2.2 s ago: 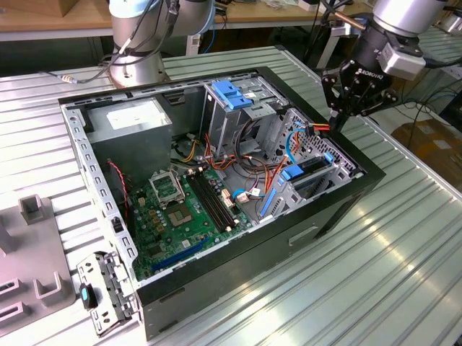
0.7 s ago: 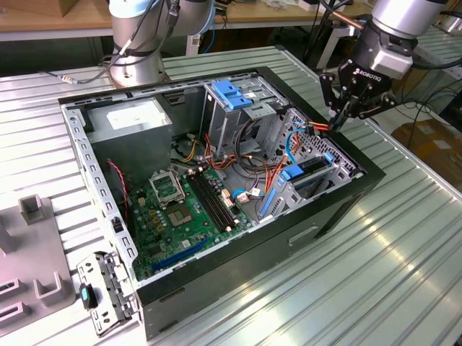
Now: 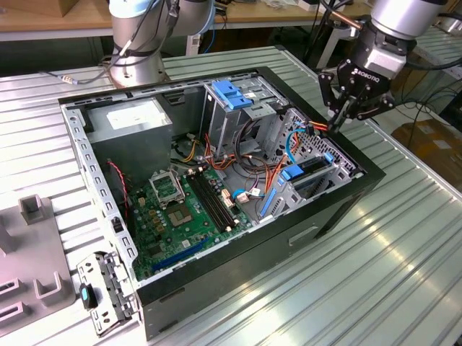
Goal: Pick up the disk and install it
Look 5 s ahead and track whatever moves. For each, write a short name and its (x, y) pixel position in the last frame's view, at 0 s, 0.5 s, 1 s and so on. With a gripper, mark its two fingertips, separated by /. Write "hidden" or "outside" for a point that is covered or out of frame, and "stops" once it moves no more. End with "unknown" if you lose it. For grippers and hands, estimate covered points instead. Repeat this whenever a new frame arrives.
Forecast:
multicolored power cable with black connector: (318, 127) (316, 128) (314, 129) (312, 130) (311, 130) (311, 130) (310, 131) (309, 131) stops
gripper: (331, 126)/(334, 128) (326, 129)/(330, 130) (324, 129)/(328, 131) (322, 130)/(326, 132) (322, 130)/(325, 132) (321, 131)/(324, 133) (319, 132)/(322, 134) (317, 132)/(321, 135) stops

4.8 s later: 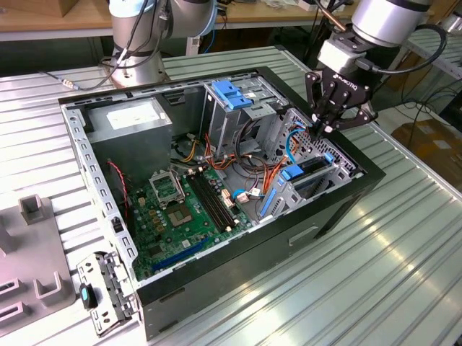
multicolored power cable with black connector: (308, 133) (307, 134) (306, 135) (305, 137) (305, 138) (305, 141) (305, 144) stops
gripper: (316, 133)/(319, 136) (316, 135)/(319, 137) (316, 135)/(319, 138) (317, 139)/(319, 142) (315, 142)/(318, 144) (318, 147)/(320, 149) (316, 149)/(319, 152) stops

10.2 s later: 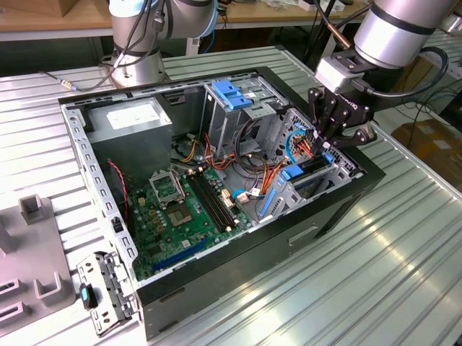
gripper: (319, 151)/(319, 151) (319, 150)/(319, 151) (322, 145)/(322, 146) (325, 141)/(325, 141) (324, 141)/(325, 141) (327, 135)/(327, 135) (324, 134)/(325, 134) (319, 133)/(319, 133) (313, 128)/(313, 128) (313, 128)/(314, 128) (310, 125)/(313, 128)

